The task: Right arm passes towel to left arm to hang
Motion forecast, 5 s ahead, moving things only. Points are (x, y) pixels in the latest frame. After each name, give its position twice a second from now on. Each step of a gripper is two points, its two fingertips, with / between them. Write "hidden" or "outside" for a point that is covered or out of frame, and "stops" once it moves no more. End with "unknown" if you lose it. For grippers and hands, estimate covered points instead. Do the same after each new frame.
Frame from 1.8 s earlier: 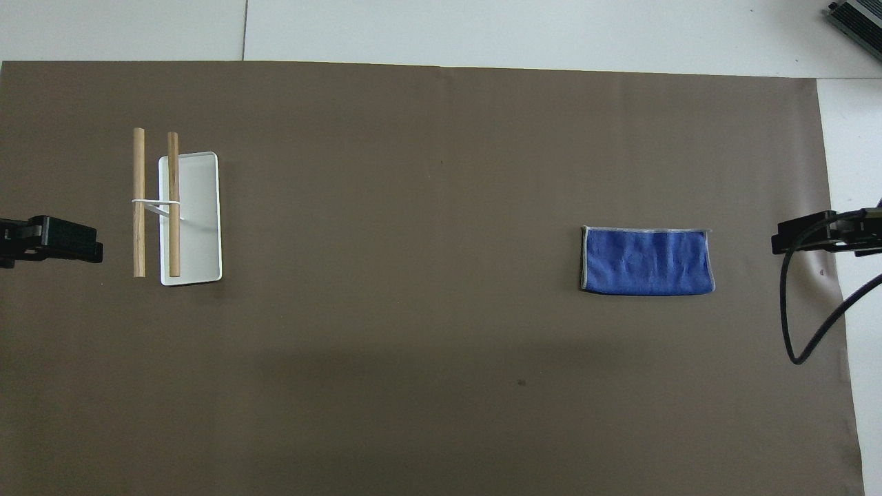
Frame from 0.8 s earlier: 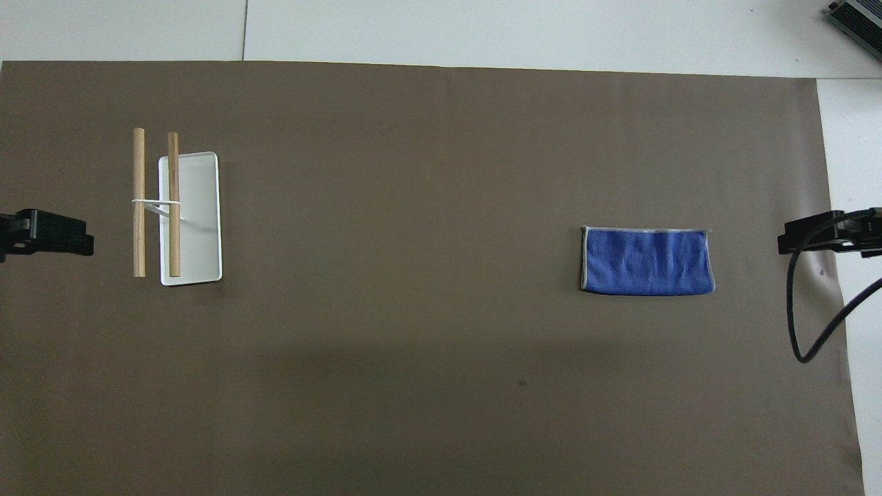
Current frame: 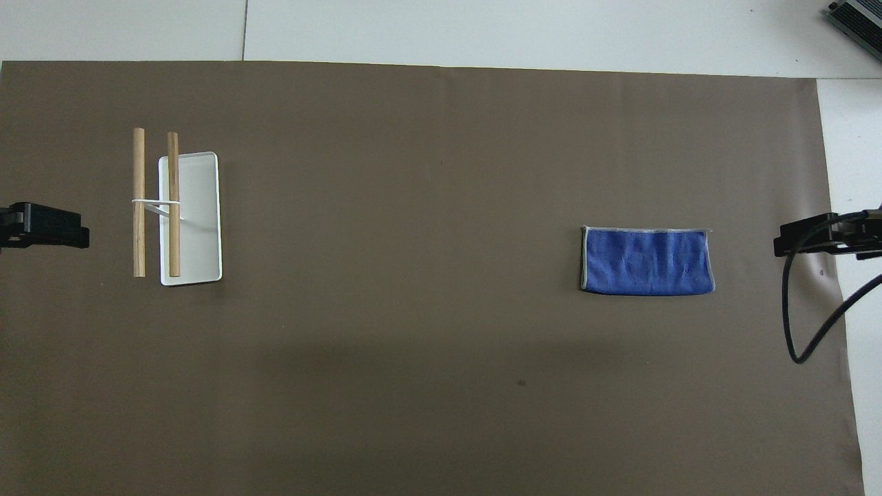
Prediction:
blue towel: (648, 260) (648, 260) (648, 260) (648, 260) (648, 260) (648, 260) (648, 260) (650, 260) (643, 249) (634, 224) (590, 209)
robot's left gripper: (77, 236)/outside (78, 236)/outside (79, 237)/outside (81, 238)/outside (91, 236)/(11, 243) (82, 237)/outside (88, 235)/(5, 240) stops
robot's right gripper: (857, 251)/(781, 247) (855, 254)/(779, 251) (848, 249)/(774, 246) (766, 235)/(705, 236) (709, 233)/(659, 235) (695, 250)/(648, 252) (696, 261)/(650, 263) (678, 262)/(660, 262) (666, 249)/(664, 249) (659, 220)/(657, 220) (606, 206)/(604, 205)

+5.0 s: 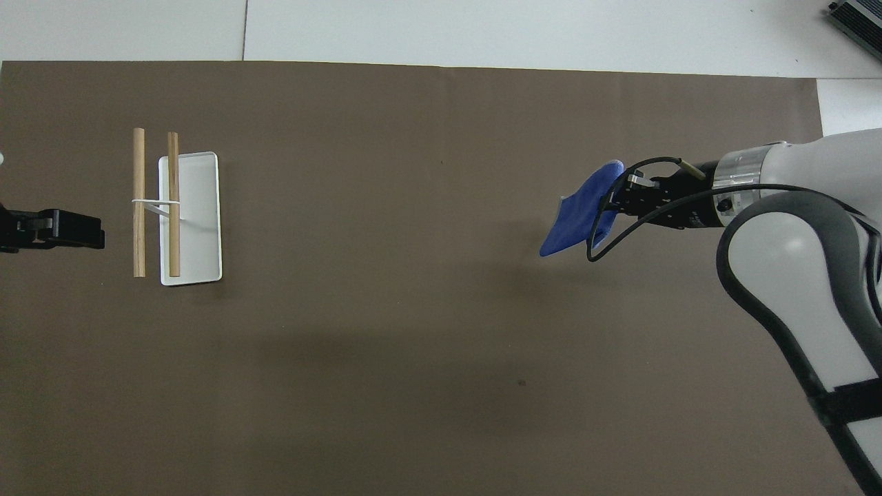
blue towel: (584, 208) (534, 202) (459, 194) (407, 204) (361, 213) (359, 210) (360, 206) (361, 201) (318, 195) (279, 187) (216, 179)
robot's left gripper: (93, 237)/(11, 242) (113, 228)/(38, 245) (165, 171)/(125, 223) (251, 146)/(242, 214) (290, 159)/(287, 225) (306, 165)/(305, 232) (316, 186)/(316, 214) (316, 197)/(316, 199) (297, 164)/(297, 165) (232, 145)/(232, 147) (149, 143)/(149, 145)
robot's right gripper: (602, 205)/(601, 204) (552, 193)/(551, 191) (477, 177)/(477, 175) (398, 199)/(398, 196) (391, 197)/(392, 195) (392, 193)/(392, 191) (392, 192)/(392, 190) (392, 192)/(392, 190) (396, 218)/(404, 171) (481, 226)/(449, 181) (608, 199)/(554, 184)

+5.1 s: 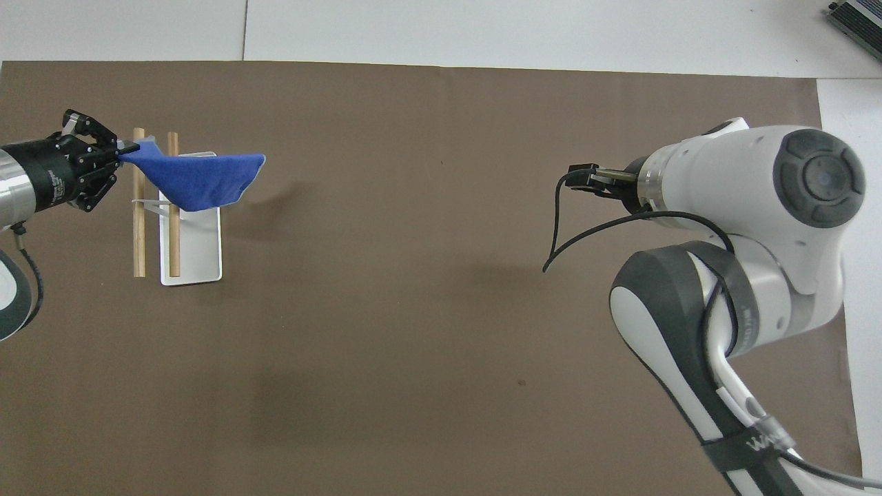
blue towel: (197, 178) (160, 169) (138, 164) (138, 176) (155, 221) (142, 219) (142, 210) (145, 205) (155, 208) (165, 211) (165, 211)
robot's left gripper: (127, 143)/(127, 144) (77, 145)/(77, 147) (44, 153)/(44, 154) (53, 168)/(53, 170) (94, 194)/(93, 196) (53, 198)/(52, 199) (64, 172)/(63, 174) (63, 167)/(62, 168) (80, 163)/(77, 173) (77, 139)/(64, 190) (96, 143)/(66, 195)
robot's right gripper: (633, 196)/(576, 181) (736, 197)/(669, 182) (881, 226)/(804, 211) outside/(806, 233) (876, 251)/(799, 236) (869, 252)/(791, 239) (861, 252)/(784, 239) (864, 253)/(786, 240) (864, 255)/(787, 242) (865, 256)/(788, 243) (878, 259)/(799, 245)

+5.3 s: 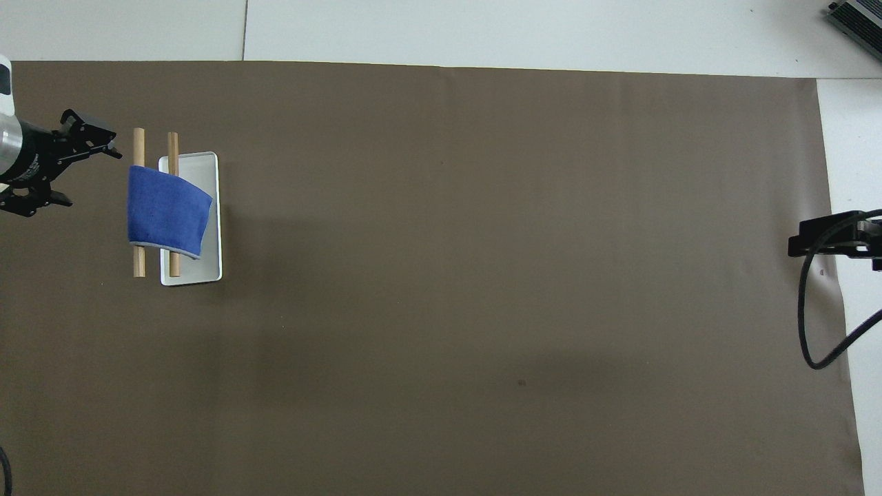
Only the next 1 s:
robot's left gripper: (108, 151)/(61, 195) (60, 205)/outside (49, 215)/outside

